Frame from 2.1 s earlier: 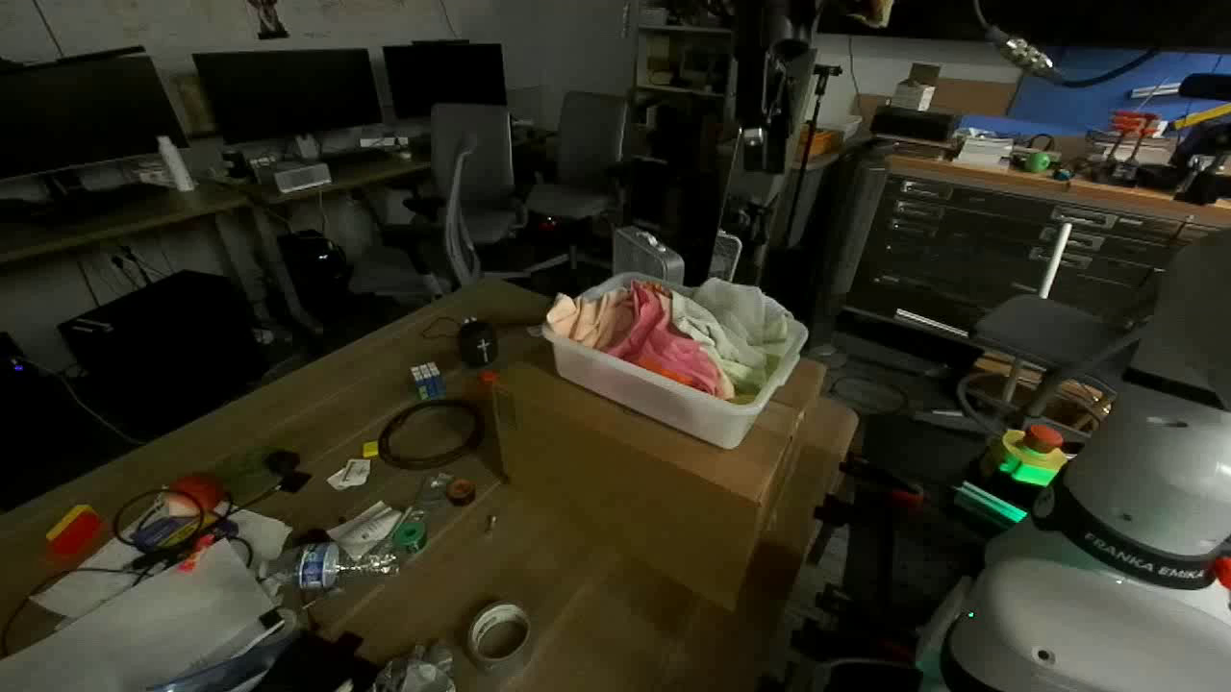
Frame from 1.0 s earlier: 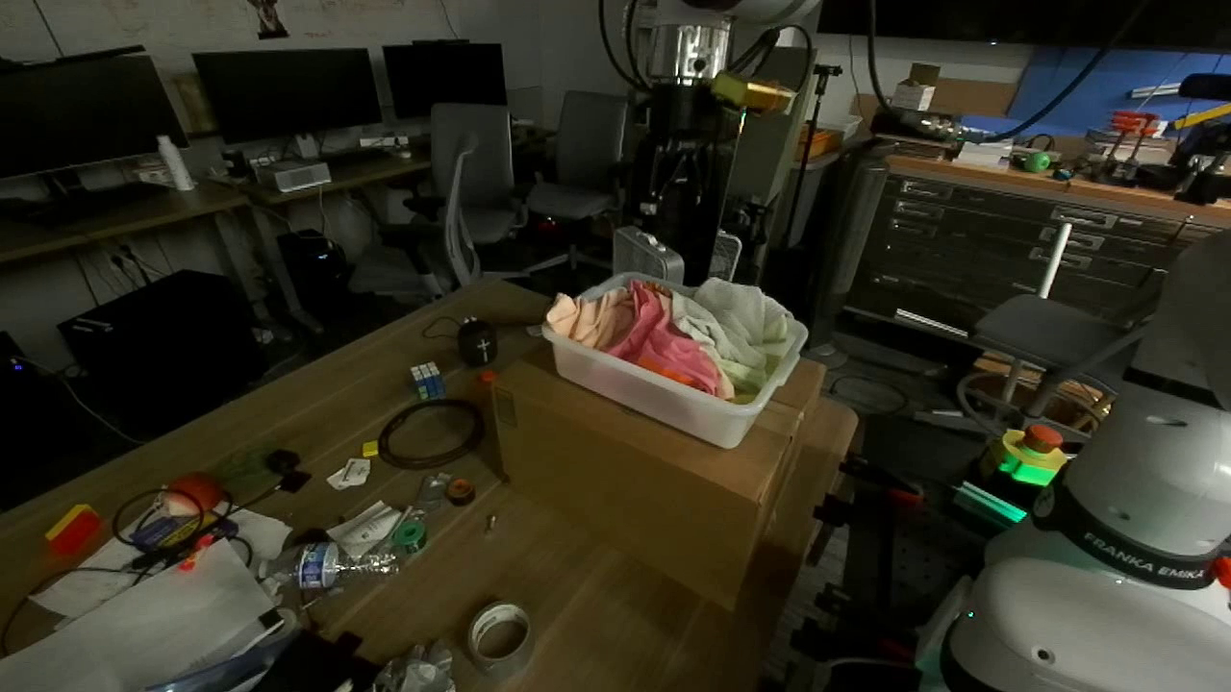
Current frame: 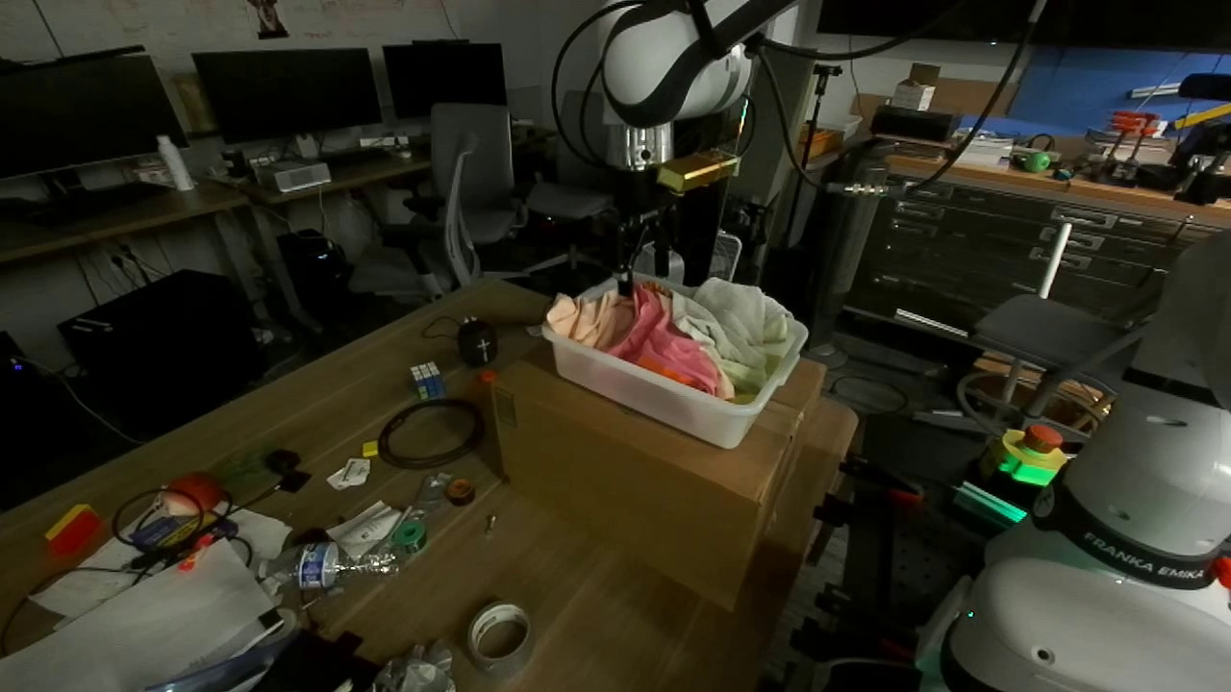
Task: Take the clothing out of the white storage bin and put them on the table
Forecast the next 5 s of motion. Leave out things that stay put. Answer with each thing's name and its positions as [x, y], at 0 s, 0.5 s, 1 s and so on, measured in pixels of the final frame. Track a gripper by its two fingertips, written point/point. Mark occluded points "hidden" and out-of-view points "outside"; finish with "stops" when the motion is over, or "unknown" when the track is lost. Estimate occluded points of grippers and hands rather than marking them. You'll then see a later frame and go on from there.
pink shirt: [660, 344] [660, 344] [660, 344] [660, 344] [660, 344] [663, 349] [661, 347] [646, 331] [623, 292] [616, 234] [629, 169]
gripper: [662, 275]/[629, 294] [662, 281]/[629, 303] [664, 290]/[628, 313] [677, 304]/[639, 326] [675, 308]/[635, 328] [664, 320]/[642, 332] [648, 324]/[647, 324] [635, 293]/[634, 293] [622, 224]/[620, 223] [626, 139]/[624, 139] [634, 43]/[632, 42]

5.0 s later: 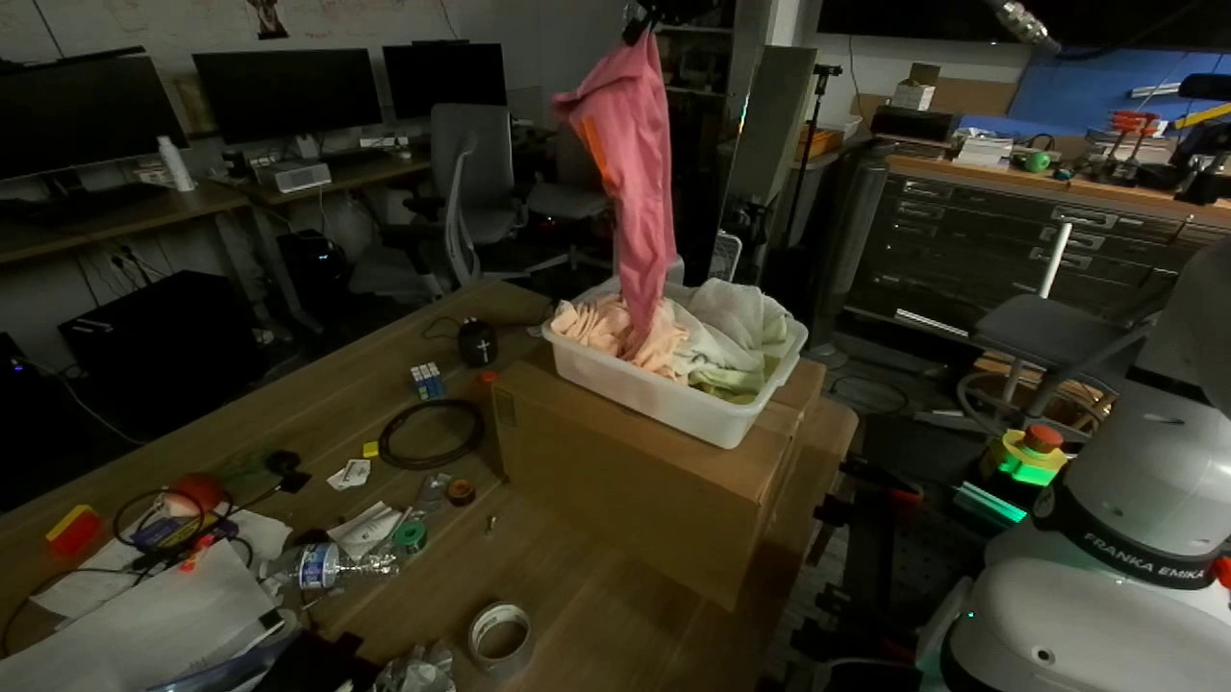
pink shirt: [629, 169] [613, 201] [574, 248] [530, 324] [573, 636] stops
gripper: [634, 43]/[632, 42] [623, 63]/[621, 62] [578, 127]/[577, 126] [543, 167]/[541, 165] [575, 215]/[558, 218] [629, 222]/[601, 229] [645, 270]/[620, 281] [624, 294]/[585, 309] [621, 294]/[578, 310] [639, 284]/[610, 314] [640, 289]/[623, 322]

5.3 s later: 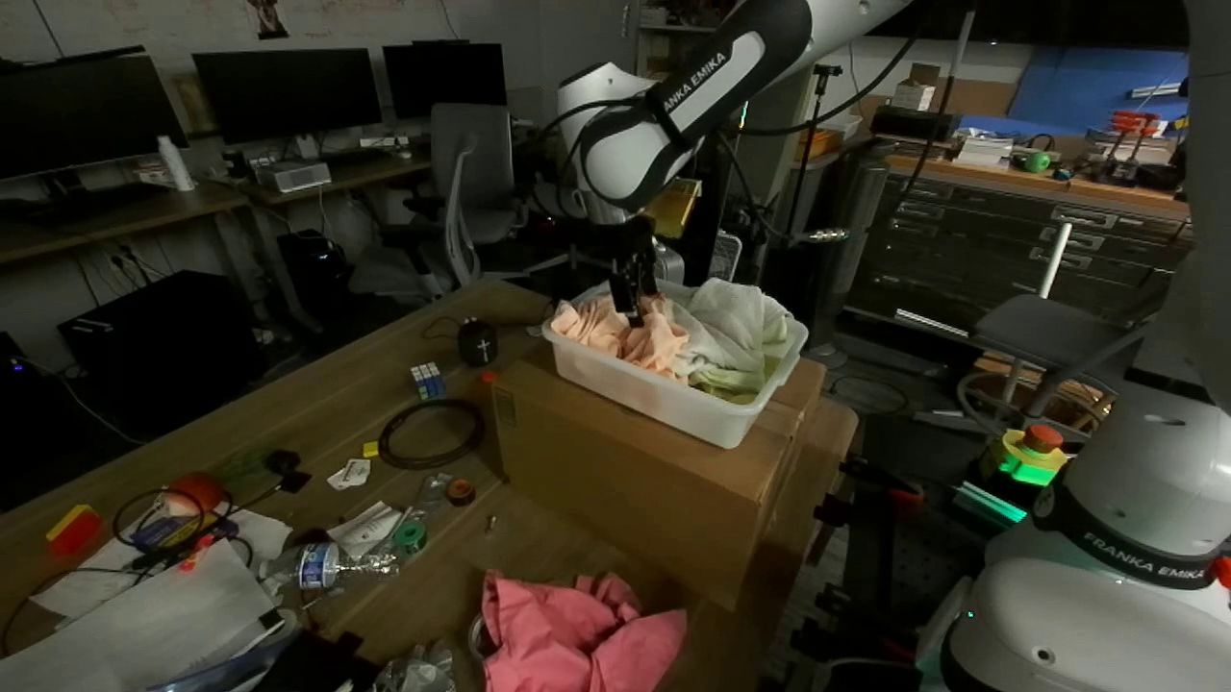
peach printed shirt: [623, 333] [623, 334] [623, 337] [623, 338] [620, 326] [606, 288] [581, 233] [571, 226] [562, 258] [567, 314] [620, 490]
gripper: [650, 292]/[638, 323] [655, 304]/[643, 329] [650, 319]/[638, 339] [647, 332]/[642, 339] [639, 303]/[637, 304] [624, 209]/[621, 210] [596, 115]/[594, 113] [574, 85]/[571, 81] [547, 123]/[545, 118] [553, 139]/[551, 132] [597, 166]/[596, 146]

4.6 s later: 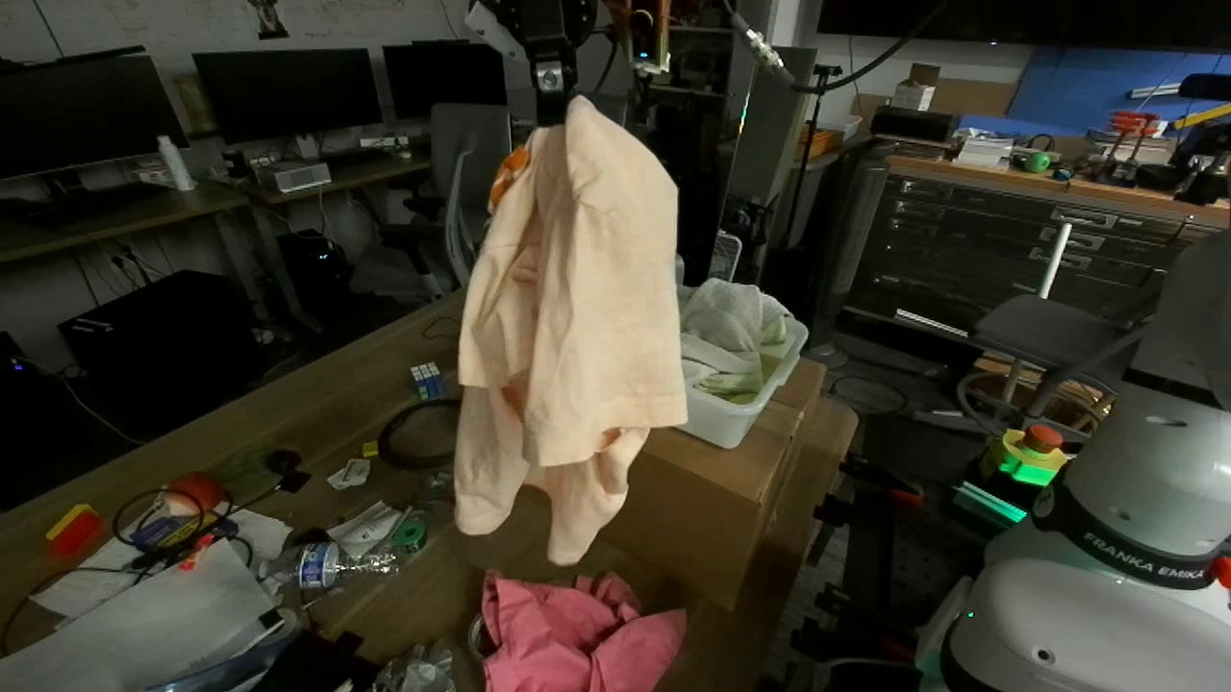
peach printed shirt: [569, 327] [633, 531] [636, 578] [635, 615] [635, 642] stops
gripper: [560, 137]/[559, 130] [603, 184]/[601, 154] [592, 221]/[579, 189] [611, 237]/[583, 226] [627, 288]/[590, 289] [643, 311]/[600, 324] [662, 303]/[622, 323] [676, 306]/[644, 328] [694, 323]/[664, 345] [701, 336]/[673, 361] [701, 332]/[678, 359]

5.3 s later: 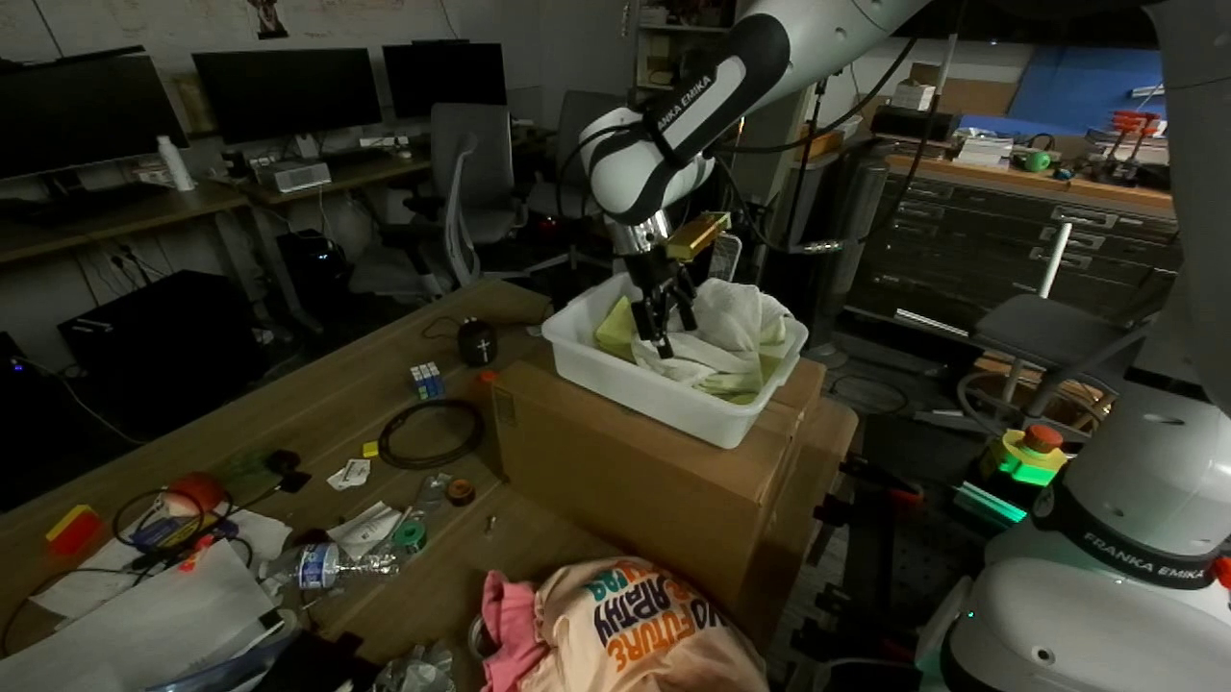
white towel: [717, 333] [716, 333] [715, 333] [713, 332] [707, 330] [694, 315] [671, 282] [650, 253] [649, 253] [645, 283] [616, 327]
gripper: [691, 329]/[669, 355] [679, 325]/[659, 351] [677, 332]/[657, 358] [674, 342]/[662, 357] [660, 338]/[658, 339] [635, 270]/[633, 271] [620, 190]/[618, 189] [614, 99]/[612, 97] [647, 93]/[646, 91] [631, 138]/[631, 135] [595, 174]/[594, 171]

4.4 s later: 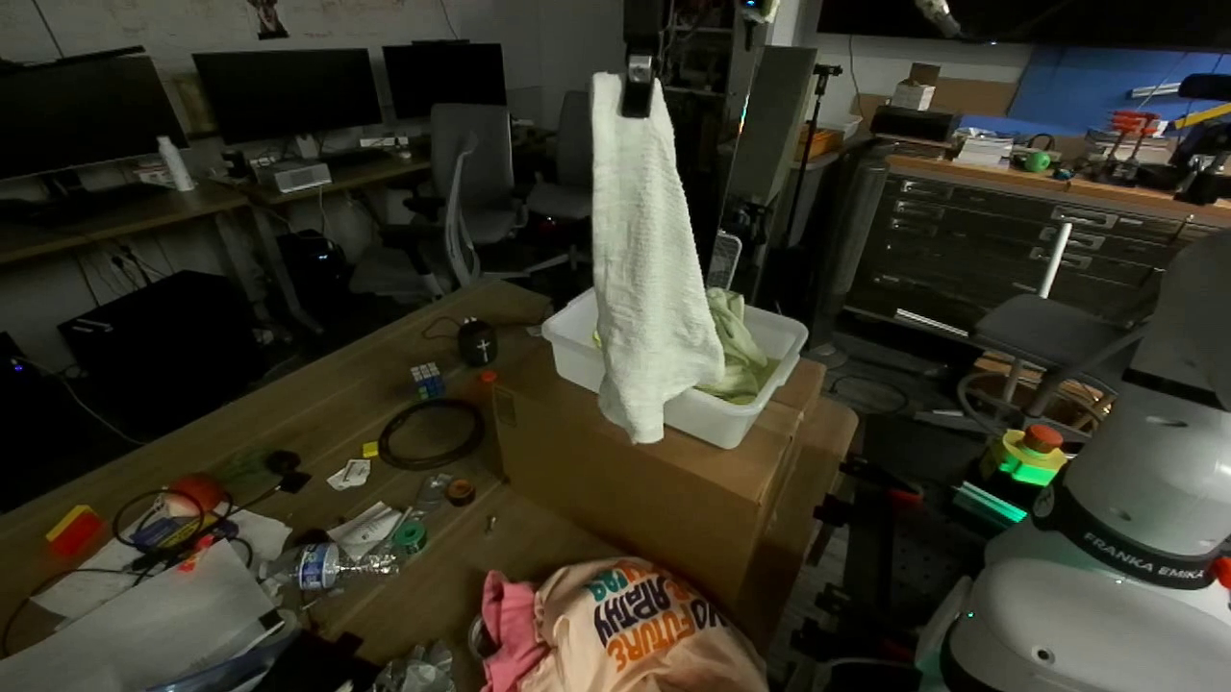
white towel: [650, 273] [627, 323] [563, 331] [502, 353] [539, 636] stops
gripper: [638, 125]/[638, 122] [603, 173]/[603, 171] [548, 138]/[547, 135] [503, 102]/[500, 96] [549, 181]/[535, 176] [586, 176]/[559, 188] [623, 222]/[591, 234] [648, 292]/[616, 307] [666, 340]/[634, 363] [671, 312]/[636, 331] [678, 290]/[641, 306]

